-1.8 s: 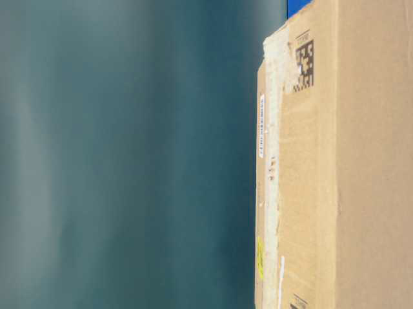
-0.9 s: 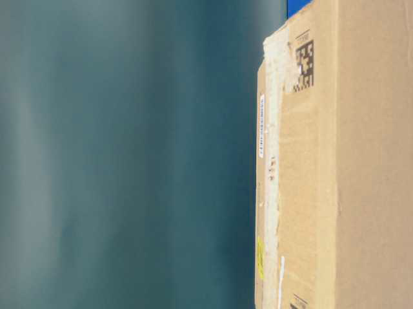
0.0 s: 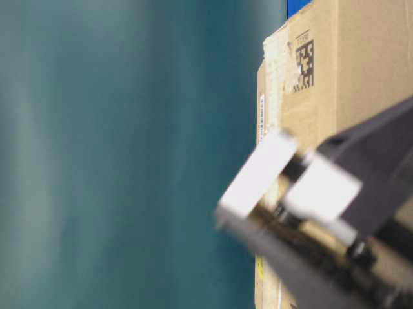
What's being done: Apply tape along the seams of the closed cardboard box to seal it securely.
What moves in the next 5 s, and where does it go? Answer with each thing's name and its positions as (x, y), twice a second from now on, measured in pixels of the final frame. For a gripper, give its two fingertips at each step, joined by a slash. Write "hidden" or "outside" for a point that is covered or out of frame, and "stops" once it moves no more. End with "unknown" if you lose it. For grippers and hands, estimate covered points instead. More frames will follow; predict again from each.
strip of tan tape: hidden hidden hidden hidden hidden (217, 160) (233, 170) (249, 180) (262, 188) (264, 191) (266, 195)
left gripper: outside outside outside outside outside (183, 188)/(192, 194) (206, 200)/(213, 207) (228, 212)/(235, 219) (247, 221)/(253, 229) (252, 222)/(257, 230) (258, 224)/(263, 234)
right gripper: outside outside outside outside outside outside outside outside (77, 66)/(71, 64) (118, 145)/(112, 143) (202, 167)/(195, 166)

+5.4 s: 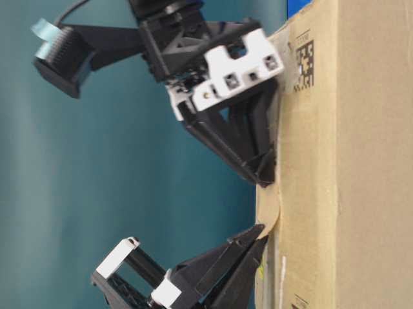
strip of tan tape: (268, 198) (272, 198) (269, 207) (267, 209) (265, 211) (265, 209) (266, 207) (266, 207) (268, 207) (277, 207) (276, 207)
left gripper: (263, 225)/(267, 236) (261, 222)/(265, 233) (227, 198)/(268, 245) (223, 203)/(262, 250) (216, 208)/(252, 253) (190, 218)/(223, 247) (164, 227)/(193, 242) (196, 218)/(202, 221) (249, 202)/(256, 205) (271, 225)/(276, 228) (258, 232)/(265, 235)
right gripper: (269, 185)/(261, 184) (276, 185)/(264, 184) (273, 187)/(263, 185) (273, 187)/(263, 185) (264, 185)/(254, 184) (221, 179)/(214, 178) (178, 173)/(174, 172) (185, 187)/(181, 186) (241, 209)/(236, 207) (275, 190)/(270, 189) (255, 171)/(251, 170)

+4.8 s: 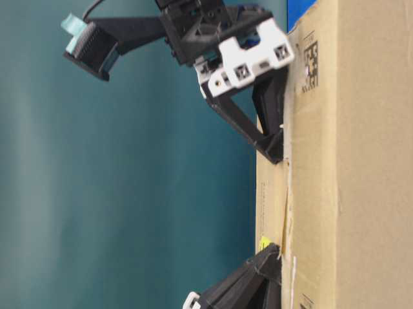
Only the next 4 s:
strip of tan tape: (280, 207) (271, 207) (274, 207) (286, 207) (284, 207) (274, 207) stops
left gripper: (273, 245)/(278, 248) (237, 213)/(246, 217) (264, 212)/(273, 217) (284, 228)/(292, 232) (275, 249)/(284, 253) (239, 256)/(249, 260) outside outside outside
right gripper: (279, 162)/(274, 162) (221, 184)/(217, 183) (250, 220)/(246, 219) (288, 210)/(284, 209) (269, 167)/(265, 166) (185, 144)/(179, 142) outside outside outside

